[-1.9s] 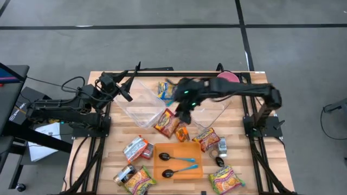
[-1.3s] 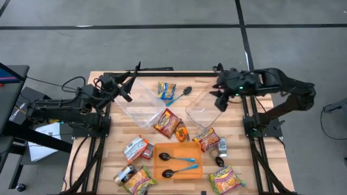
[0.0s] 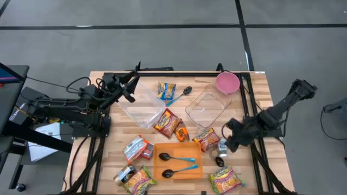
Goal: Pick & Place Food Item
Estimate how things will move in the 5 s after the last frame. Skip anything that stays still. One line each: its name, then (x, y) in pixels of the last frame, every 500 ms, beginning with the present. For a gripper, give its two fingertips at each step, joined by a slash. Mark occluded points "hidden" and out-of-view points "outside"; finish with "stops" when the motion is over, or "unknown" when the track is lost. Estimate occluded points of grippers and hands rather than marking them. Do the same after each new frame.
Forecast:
white-capped spice bottle: (222, 147) (222, 147) (222, 147) (222, 147) (223, 145) (224, 143) (219, 140) (209, 133) (196, 127) (187, 122) (185, 120)
robot's left gripper: (135, 71)/(139, 75) (136, 72)/(140, 76) (138, 73)/(141, 79) (138, 74)/(142, 79) (138, 73)/(141, 78) (137, 71)/(141, 76) (154, 86)/(154, 92) (183, 99)/(181, 109) (192, 111)/(189, 121) (188, 117)/(184, 127) (187, 118)/(185, 126)
robot's right gripper: (226, 145)/(228, 142) (230, 155)/(237, 153) (221, 156)/(231, 155) (218, 155)/(229, 154) (223, 152)/(230, 151) (227, 151)/(233, 149) (223, 153)/(227, 150) (211, 137)/(214, 133) (199, 134)/(201, 129) (191, 130)/(193, 125) (191, 127)/(192, 121)

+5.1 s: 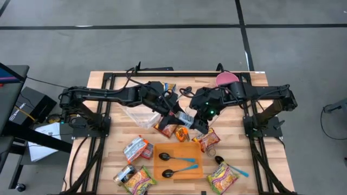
white-capped spice bottle: (185, 120) (185, 112) (185, 104) (185, 99) (185, 97) (185, 97) (185, 96) (199, 96) (208, 95) (209, 96) (210, 97)
robot's left gripper: (187, 118)/(185, 125) (181, 112)/(180, 118) (184, 101)/(181, 101) (185, 96)/(181, 95) (185, 96)/(181, 96) (185, 97)/(181, 96) (187, 97)/(180, 98) (178, 114)/(165, 118) (169, 101)/(156, 110) (163, 97)/(151, 107) (164, 98)/(152, 108)
robot's right gripper: (190, 127)/(192, 121) (194, 123)/(197, 113) (200, 105)/(205, 92) (194, 106)/(198, 91) (190, 103)/(194, 88) (191, 101)/(193, 91) (191, 100)/(193, 91) (202, 97)/(205, 90) (212, 96)/(215, 90) (208, 96)/(211, 91) (208, 96)/(211, 91)

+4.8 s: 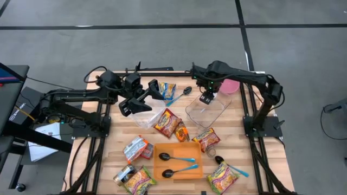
robot's left gripper: (164, 98)/(152, 108) (164, 97)/(153, 107) (164, 96)/(153, 106) (165, 95)/(154, 105) (165, 95)/(154, 105) (165, 94)/(154, 105) (165, 93)/(155, 104) (164, 110)/(157, 118) (136, 160)/(134, 167) (135, 147)/(137, 158) (146, 141)/(149, 152)
robot's right gripper: (209, 97)/(213, 92) (209, 96)/(213, 91) (209, 96)/(213, 91) (209, 94)/(213, 90) (207, 93)/(213, 87) (206, 90)/(212, 83) (213, 104)/(216, 94) stops

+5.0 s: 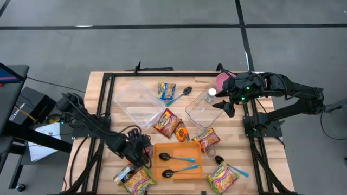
orange noodle packet: (137, 150) (137, 150) (136, 149) (139, 142) (141, 119) (147, 103) (152, 106) (148, 108) (147, 114) (152, 115) (155, 113)
robot's left gripper: (146, 141)/(149, 152) (143, 142)/(146, 147) (142, 146)/(142, 146) (137, 140)/(137, 140) (136, 109)/(136, 109) (147, 94)/(147, 94) (150, 103)/(150, 103) (143, 104)/(143, 104) (150, 112)/(150, 112) (157, 110)/(157, 110) (160, 107)/(160, 107)

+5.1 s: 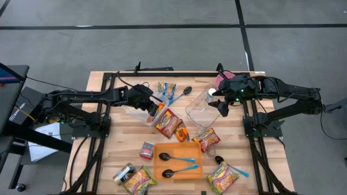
robot's left gripper: (159, 106)/(159, 106) (160, 104)/(160, 104) (158, 100)/(162, 103) (159, 107)/(159, 113) (149, 126)/(148, 132) (127, 157)/(130, 165) (125, 162)/(132, 173) (122, 161)/(131, 169) (120, 162)/(130, 168) (117, 165)/(127, 170) (122, 162)/(131, 165)

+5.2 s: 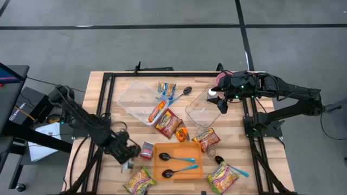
gold-lidded spice jar: (127, 161) (145, 119) (162, 81) (177, 73) (181, 71) (181, 71) (181, 70) (181, 70) (185, 67) (196, 73) (204, 86)
robot's left gripper: (125, 154)/(134, 155) (140, 113)/(145, 109) (155, 79)/(155, 73) (173, 70)/(171, 64) (173, 68)/(171, 63) (175, 69)/(172, 63) (174, 69)/(172, 63) (174, 69)/(172, 63) (177, 75)/(178, 70) (179, 80)/(180, 85) (163, 81)/(163, 89)
robot's right gripper: (207, 100)/(211, 90) (205, 98)/(208, 88) (200, 86)/(204, 75) (187, 81)/(191, 69) (184, 79)/(188, 67) (183, 79)/(188, 67) (183, 78)/(189, 66) (184, 78)/(189, 68) (186, 75)/(192, 66) (199, 76)/(205, 68) (209, 97)/(215, 91)

